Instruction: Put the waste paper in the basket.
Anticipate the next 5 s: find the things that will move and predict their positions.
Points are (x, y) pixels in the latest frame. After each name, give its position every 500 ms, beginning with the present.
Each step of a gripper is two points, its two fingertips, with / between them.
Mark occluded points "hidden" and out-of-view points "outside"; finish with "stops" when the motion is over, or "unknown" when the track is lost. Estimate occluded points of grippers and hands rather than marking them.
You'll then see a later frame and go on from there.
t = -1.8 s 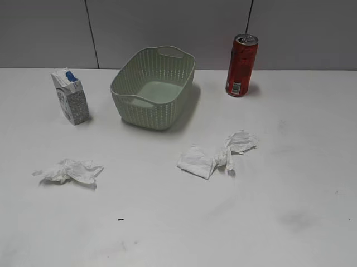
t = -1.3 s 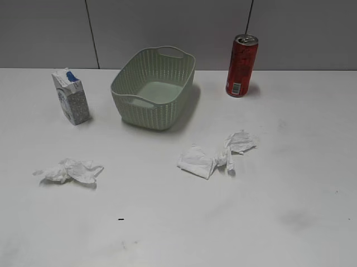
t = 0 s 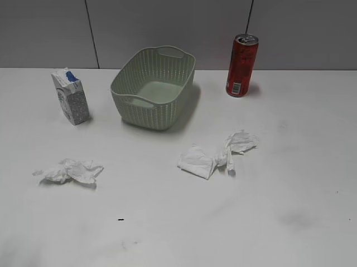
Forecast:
crumpled white tissue: (70, 171) (70, 171) (70, 171) (71, 172) (72, 172) (73, 119) (114, 32) (149, 42) (154, 87) (153, 97) (153, 97)
robot's left gripper: outside outside/(14, 184) (39, 147)/(62, 164) (62, 163)/(82, 178) (71, 171)/(75, 174) (72, 143)/(74, 144) (111, 15)/(113, 16) (149, 46)/(151, 47) (138, 57)/(164, 66) (80, 17)/(108, 25) outside

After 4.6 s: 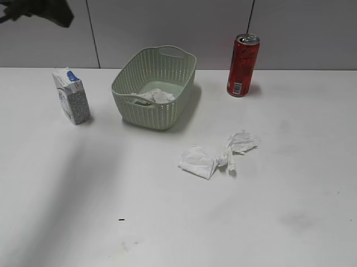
twisted white tissue: (236, 149) (236, 149) (236, 149) (236, 149) (235, 149) (235, 147) (227, 68) (205, 17) (172, 49) (166, 79) (160, 84)
robot's left gripper: (42, 14)/(72, 22) outside outside outside outside outside outside outside outside outside outside
robot's right gripper: outside outside outside (292, 94)/(324, 95) (222, 125)/(249, 126) (218, 147)/(240, 149) (223, 97)/(223, 97) outside (154, 68)/(162, 66) (155, 61)/(180, 54) (234, 97)/(259, 89)

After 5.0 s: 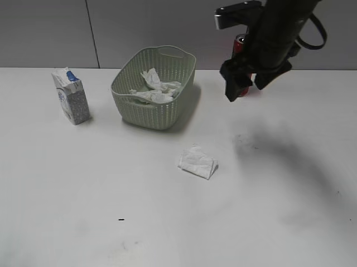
folded white tissue: (197, 163) (197, 163) (197, 163) (197, 163) (197, 163) (201, 141) (195, 60) (166, 80) (161, 95) stops
robot's left gripper: outside (7, 59)/(33, 79) (143, 84)/(162, 102) (187, 127)/(204, 146) (194, 152)/(206, 174) (197, 166)/(199, 169) (193, 58)/(193, 58) (156, 62)/(162, 67) (121, 49)/(145, 63) outside outside
robot's right gripper: (227, 96)/(252, 87) (297, 97)/(326, 95) (356, 113)/outside outside outside outside outside outside outside stops

